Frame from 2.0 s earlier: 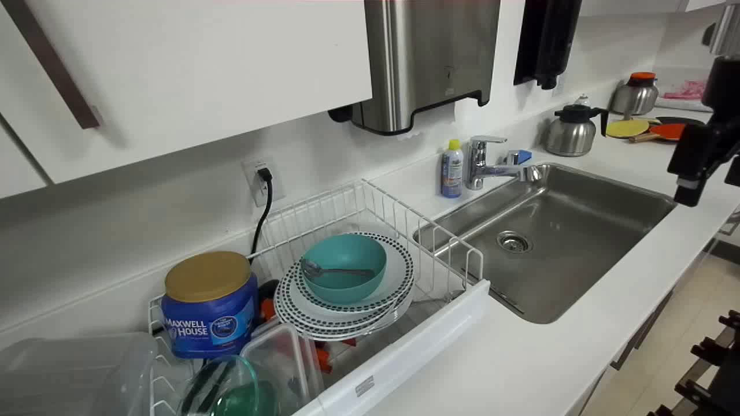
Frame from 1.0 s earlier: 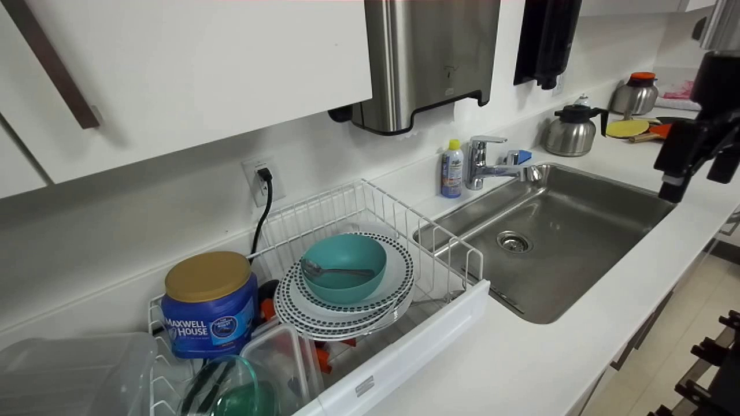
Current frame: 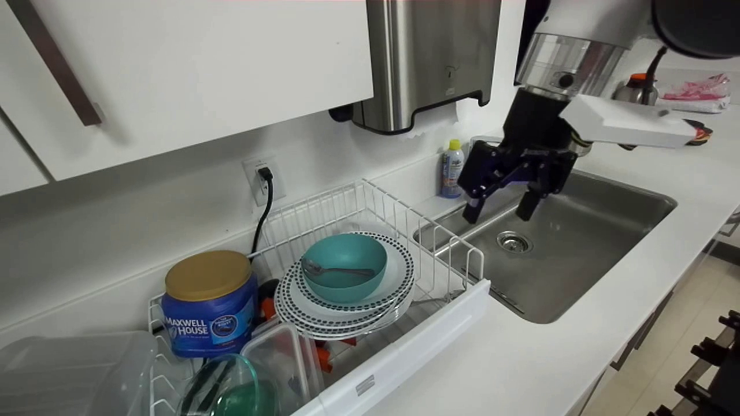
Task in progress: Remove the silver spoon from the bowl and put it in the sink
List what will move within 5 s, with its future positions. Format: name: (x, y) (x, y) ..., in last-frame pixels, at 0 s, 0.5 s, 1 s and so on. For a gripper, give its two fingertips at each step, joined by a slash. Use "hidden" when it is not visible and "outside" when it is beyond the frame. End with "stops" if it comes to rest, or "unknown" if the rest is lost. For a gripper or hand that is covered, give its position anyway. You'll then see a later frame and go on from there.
gripper: (519, 216)/(471, 219) (500, 220)/(453, 223) (456, 204)/(420, 219) (417, 206)/(391, 229) (413, 204)/(387, 226) (388, 202)/(366, 223) (377, 221)/(361, 248) (358, 228)/(345, 259) (346, 236)/(338, 269) (346, 237)/(341, 271) (337, 238)/(335, 273)

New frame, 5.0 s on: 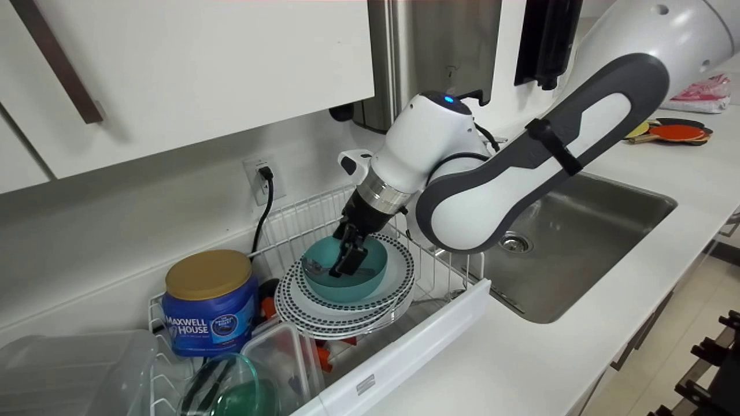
silver spoon: (335, 270) (335, 270) (335, 270) (335, 270) (335, 268) (333, 258) (334, 244) (341, 231) (347, 217) (368, 207) (411, 186)
gripper: (337, 238)/(335, 273) (334, 243)/(333, 276) (337, 247)/(336, 276) (335, 260)/(335, 282) (332, 270)/(331, 274) (328, 264)/(328, 267) (326, 247)/(325, 249) (327, 236)/(326, 238) (337, 219)/(335, 221) (358, 209)/(356, 210) (395, 187)/(393, 188)

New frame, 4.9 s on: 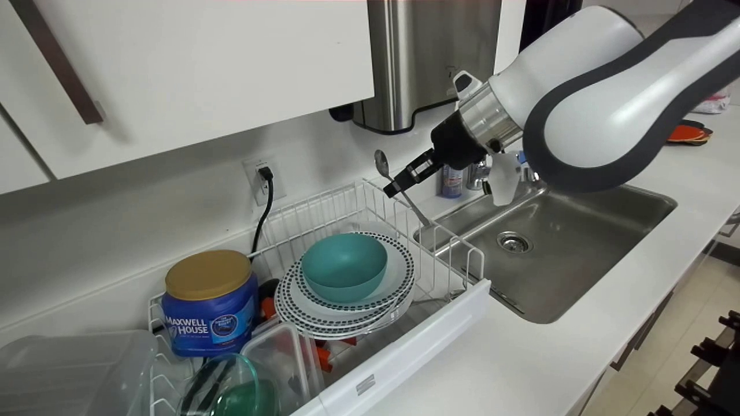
silver spoon: (401, 191) (477, 154) (520, 135) (547, 125) (568, 119) (575, 125) (582, 130) (581, 137) (574, 148) (578, 162) (581, 176)
gripper: (389, 191)/(387, 193) (459, 150)/(457, 151) (528, 144)/(526, 146) (535, 137)/(532, 138) (571, 119)/(568, 120) (581, 126)/(578, 126) (582, 131)/(579, 131) (586, 136)/(582, 136) (571, 156)/(568, 156) (567, 174)/(564, 174) (583, 186)/(580, 185)

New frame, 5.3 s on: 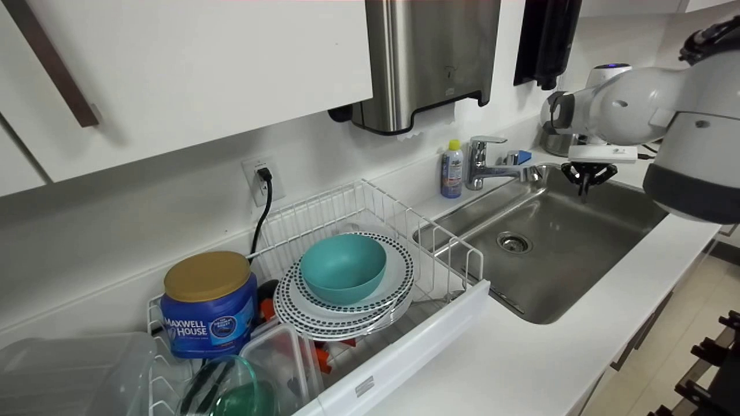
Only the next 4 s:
silver spoon: (584, 186) (577, 204) (572, 221) (565, 228) (521, 251) stops
gripper: (584, 193)/(581, 193) (578, 211)/(575, 211) (574, 228)/(571, 227) (572, 231)/(568, 230) (584, 223)/(560, 219) (629, 185)/(590, 184) (666, 169)/(626, 173) (676, 164)/(640, 171) (675, 171)/(640, 176)

